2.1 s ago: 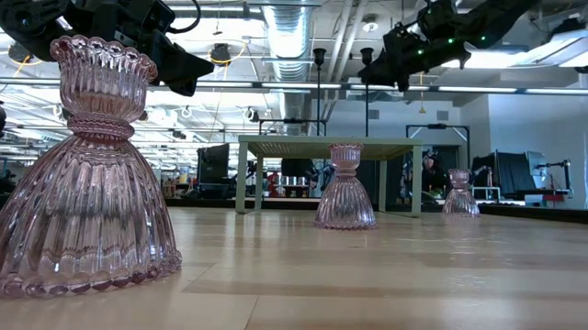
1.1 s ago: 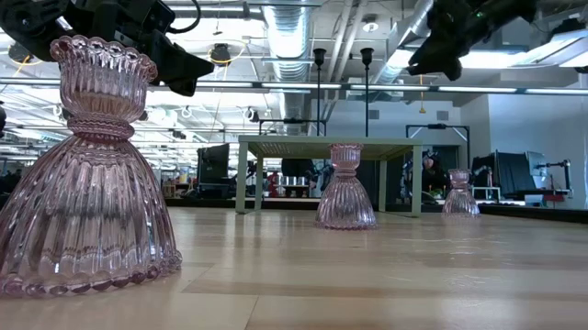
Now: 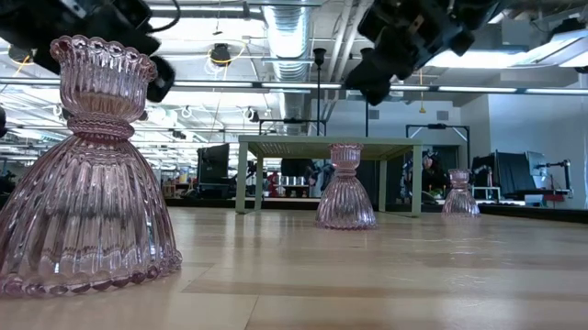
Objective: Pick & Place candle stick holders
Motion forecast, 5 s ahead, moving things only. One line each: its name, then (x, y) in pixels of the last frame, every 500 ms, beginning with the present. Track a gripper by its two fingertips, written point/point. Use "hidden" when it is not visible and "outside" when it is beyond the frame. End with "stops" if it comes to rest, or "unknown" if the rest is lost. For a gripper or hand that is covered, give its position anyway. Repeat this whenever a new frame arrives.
robot's left gripper: (162, 55)/(161, 55) (110, 95)/(110, 95) (84, 61)/(84, 61) (35, 86)/(35, 86) outside outside (14, 110)/outside outside (21, 98)/outside (11, 89)/outside (49, 86)/(44, 83)
robot's right gripper: (350, 79)/(346, 86) (341, 88)/(338, 94) (340, 82)/(336, 89) (331, 71)/(328, 78) (327, 64)/(324, 71) (326, 62)/(323, 69) (323, 56)/(320, 63) (323, 56)/(320, 63) (323, 57)/(320, 64) stops

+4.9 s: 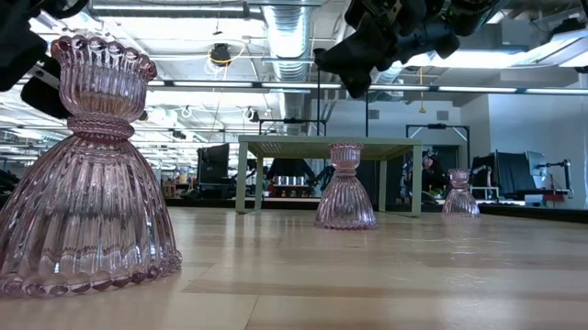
black metal candlestick holder: hidden (108, 66) (187, 76) (228, 80) (270, 84) (275, 88) (275, 93) stops
robot's left gripper: (23, 82)/(16, 79) (122, 71)/(119, 69) (202, 65)/(201, 64) (254, 59)/(255, 59) (276, 84)/(276, 84) (275, 94)/(275, 94) (274, 99)/(275, 98) (277, 104)/(278, 103) (277, 103)/(280, 101) (274, 90)/(279, 87) (257, 78)/(261, 74)
robot's right gripper: (325, 59)/(322, 66) (335, 66)/(331, 73) (366, 32)/(361, 39) (411, 57)/(404, 63) (454, 49)/(452, 51) (460, 46)/(460, 46) stops

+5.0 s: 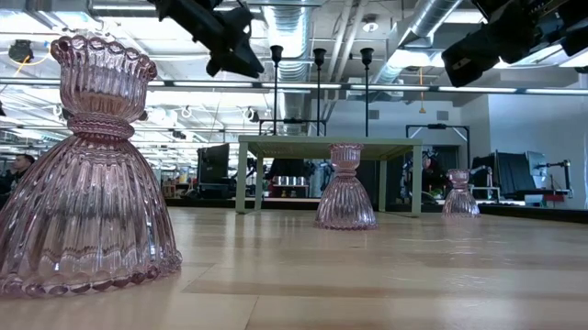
robot's left gripper: (257, 78)/(261, 74) (262, 66)/(263, 64) (249, 66)/(249, 66) (220, 68)/(220, 68) (219, 73)/(218, 72) (219, 72)/(219, 71) (213, 87)/(213, 87) (211, 93)/(211, 93) (211, 93)/(211, 93) (211, 94)/(210, 94) (207, 101)/(207, 101)
robot's right gripper: (457, 49)/(457, 49) (456, 48)/(456, 48) (456, 48)/(456, 48) (435, 69)/(435, 69) (424, 74)/(424, 74) (420, 106)/(420, 106) (453, 114)/(453, 114) (480, 138)/(480, 138) (478, 163)/(491, 166) (450, 170)/(478, 172) (436, 170)/(463, 172)

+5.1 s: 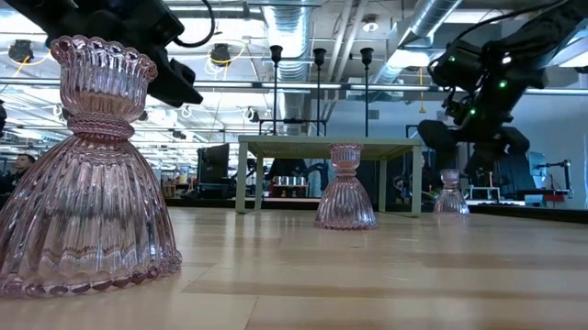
pink glass candle holder: (451, 194) (451, 194) (451, 194) (457, 190) (464, 166) (434, 113) (394, 97) (377, 111) (372, 112) stops
robot's right gripper: (437, 171)/(464, 173) (432, 179)/(459, 181) (433, 181)/(456, 182) (447, 182)/(458, 182) (462, 154)/(473, 154) (432, 87)/(440, 91) (388, 80)/(396, 83) (368, 97)/(375, 100) stops

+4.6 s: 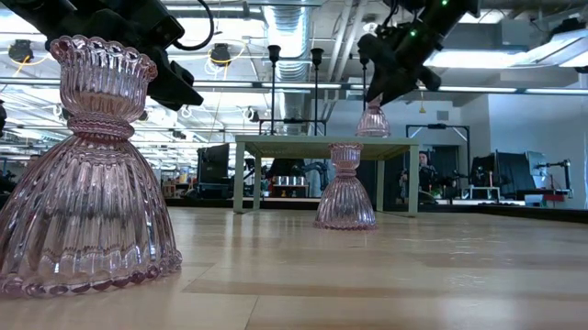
robot's left gripper: (205, 107)/(205, 107) (205, 108)/(205, 107) (205, 108)/(205, 107) (205, 108)/(205, 108) (205, 108)/(204, 107) (205, 108)/(204, 107) (205, 108)/(204, 108) (205, 108)/(204, 107) (204, 100)/(204, 100) (209, 81)/(209, 81) (240, 124)/(240, 124)
robot's right gripper: (368, 101)/(376, 104) (367, 100)/(375, 103) (367, 100)/(375, 104) (367, 101)/(375, 104) (363, 110)/(371, 112) (365, 111)/(375, 114) (361, 107)/(378, 110) (372, 70)/(383, 74) (399, 75)/(399, 75) (399, 63)/(398, 63) (433, 69)/(433, 70)

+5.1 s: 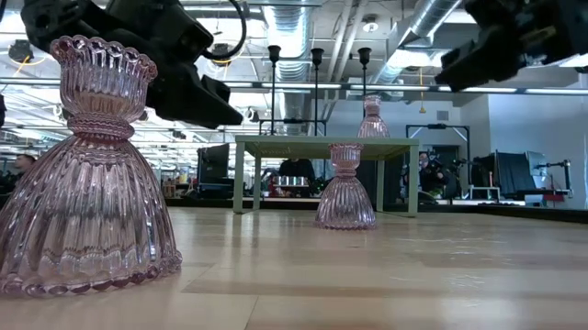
robot's left gripper: (246, 126)/(246, 126) (256, 122)/(256, 122) (276, 154)/(276, 154) (291, 150)/(290, 150) (297, 140)/(291, 137) (298, 144)/(294, 137) (298, 144)/(294, 137) (319, 182)/(317, 179) (345, 163)/(342, 155) (364, 171)/(363, 164) (364, 169)/(363, 164)
robot's right gripper: (437, 80)/(437, 80) (437, 115)/(436, 116) (423, 119)/(423, 119) stops

